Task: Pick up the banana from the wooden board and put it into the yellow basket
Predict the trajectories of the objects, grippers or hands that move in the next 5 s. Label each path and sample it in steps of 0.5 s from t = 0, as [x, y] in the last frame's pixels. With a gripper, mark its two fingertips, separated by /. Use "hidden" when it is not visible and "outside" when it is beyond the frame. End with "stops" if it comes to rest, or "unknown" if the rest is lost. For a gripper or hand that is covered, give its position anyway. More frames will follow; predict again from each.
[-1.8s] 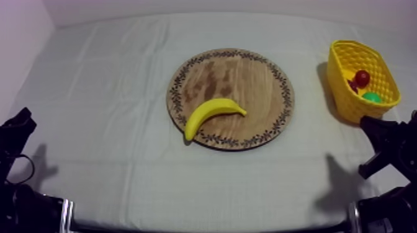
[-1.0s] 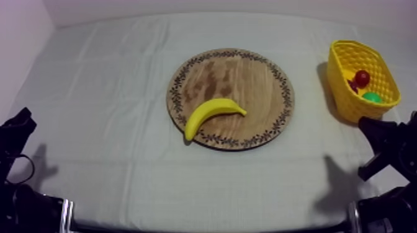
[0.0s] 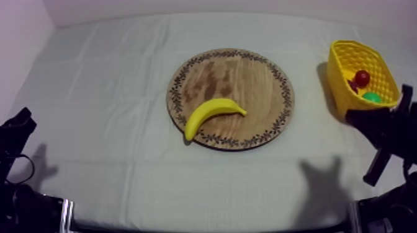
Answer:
yellow banana: [212, 112] [212, 112] [212, 112] [212, 112] [212, 112] [212, 112] [212, 112] [212, 112] [212, 110] [211, 103] [211, 97]
robot's right gripper: [349, 114]/[349, 114] [334, 62]/[334, 62] [275, 31]/[275, 31] [229, 34]/[229, 32] [233, 55]/[222, 21] [227, 88]/[210, 32] [216, 111]/[204, 66] [206, 112]/[197, 73] [212, 122]/[203, 84] [208, 122]/[202, 93] [206, 109]/[203, 94]

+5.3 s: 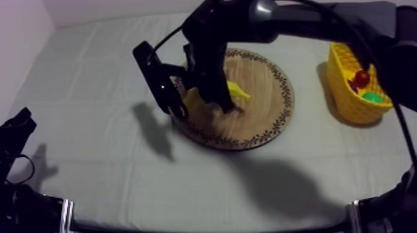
yellow banana: [211, 93] [227, 69] [247, 57] [288, 30] [336, 21] [371, 30] [362, 51] [356, 69] [352, 78] stops
robot's right gripper: [207, 98]/[205, 83] [219, 64]/[216, 44] [239, 67]/[235, 44] [274, 29]/[279, 14] [334, 14]/[344, 5] [370, 24]/[381, 20] [353, 54]/[364, 49] [348, 67]/[366, 61] [345, 65]/[374, 56] [357, 43]/[377, 38] [367, 51]/[374, 49]

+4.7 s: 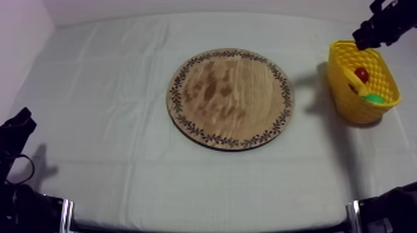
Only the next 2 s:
robot's right gripper: [358, 43]/[374, 38] [371, 57]/[373, 56] [368, 98]/[369, 98] [364, 123]/[365, 123] [362, 121]/[362, 121]

